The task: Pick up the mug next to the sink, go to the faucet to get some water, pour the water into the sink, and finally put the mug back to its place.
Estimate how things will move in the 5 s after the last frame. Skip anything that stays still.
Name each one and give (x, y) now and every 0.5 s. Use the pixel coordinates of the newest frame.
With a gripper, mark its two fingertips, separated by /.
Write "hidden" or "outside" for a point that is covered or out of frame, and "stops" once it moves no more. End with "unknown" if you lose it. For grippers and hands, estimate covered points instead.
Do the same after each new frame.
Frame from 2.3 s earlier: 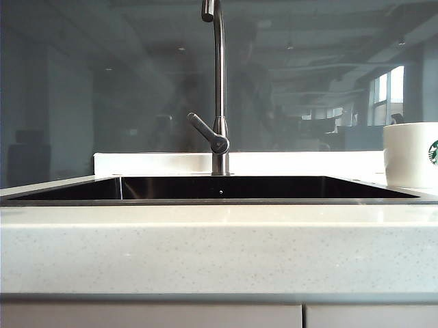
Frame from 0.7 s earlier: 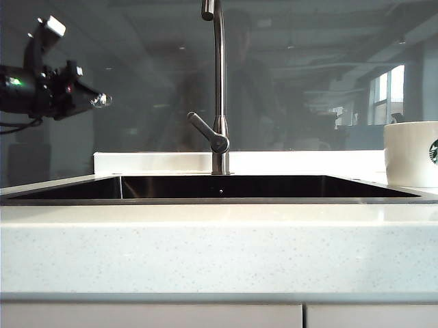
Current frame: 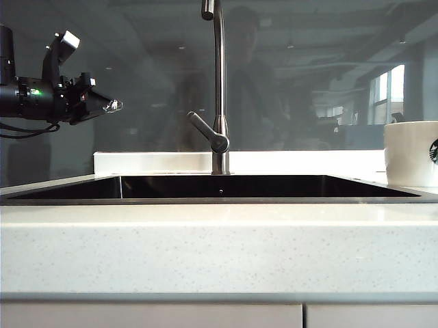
white Starbucks mug: (417, 155) (392, 138) (316, 96) (222, 45) (207, 39) (206, 43) (206, 38) stops
robot's left gripper: (122, 106)/(123, 105) (126, 111)/(128, 110) (153, 131)/(155, 129) (186, 133)/(198, 127) (186, 118)/(199, 114) (201, 116)/(211, 111) (204, 119)/(210, 107) (201, 115)/(203, 98) stops
robot's right gripper: (437, 159)/outside outside (304, 98)/(307, 99) (246, 62)/(248, 62) (233, 58)/(235, 58) (232, 51)/(234, 52) (232, 45)/(235, 46) stops

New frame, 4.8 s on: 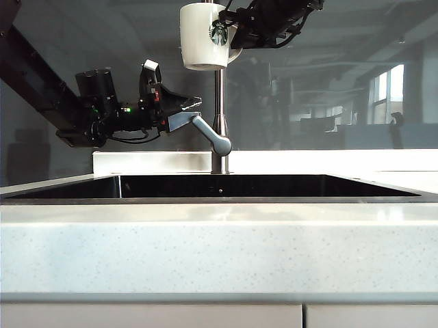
white Starbucks mug: (207, 37) (207, 38) (209, 38) (213, 36) (213, 38) (231, 48) (260, 64) (278, 73) (297, 74) (299, 53) (286, 37)
robot's left gripper: (202, 113)/(201, 100) (203, 113)/(204, 102) (199, 113)/(204, 106) (196, 120)/(204, 116) (190, 115)/(201, 114) (188, 110)/(200, 109) (180, 98)/(183, 94) (178, 87)/(177, 86) (169, 58)/(169, 58) (169, 53)/(169, 53) (169, 52)/(168, 51)
robot's right gripper: (233, 45)/(236, 45) (233, 45)/(236, 45) (235, 45)/(238, 46) (239, 44)/(241, 44) (238, 44)/(241, 44) (241, 49)/(244, 49) (280, 54)/(282, 53) (292, 55)/(293, 53) (297, 54)/(297, 51) (287, 28)/(286, 26) (268, 3)/(267, 0)

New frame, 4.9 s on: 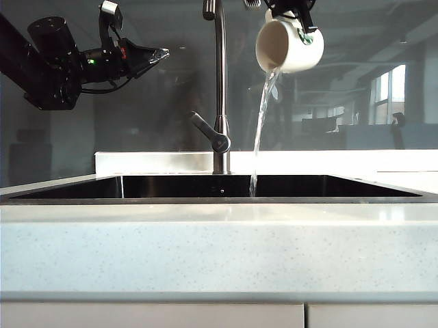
white Starbucks mug: (289, 42) (276, 29) (264, 40) (323, 67) (387, 121) (392, 141) (381, 151) (386, 152) stops
robot's left gripper: (169, 52)/(168, 51) (169, 52)/(168, 51) (169, 52)/(169, 51) (174, 51)/(174, 49) (174, 50)/(174, 49) (178, 49)/(178, 48) stops
robot's right gripper: (272, 16)/(271, 13) outside (278, 19)/(279, 17) (343, 75)/(345, 75) (420, 126)/(423, 126) (423, 143)/(426, 143) (416, 151)/(419, 151) (418, 152)/(422, 152) (417, 154)/(420, 154) (415, 158)/(421, 158) (416, 148)/(425, 149)

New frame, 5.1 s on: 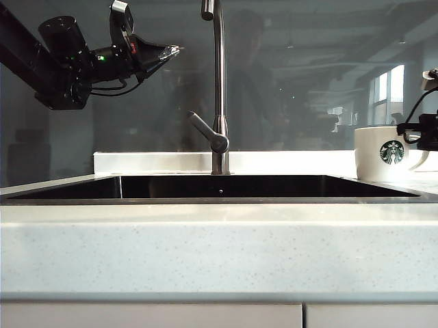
robot's left gripper: (178, 49)/(178, 48) (178, 49)/(178, 47) outside outside outside outside outside outside outside outside outside
robot's right gripper: (417, 149)/(427, 149) (430, 125)/outside outside outside outside outside outside outside outside stops

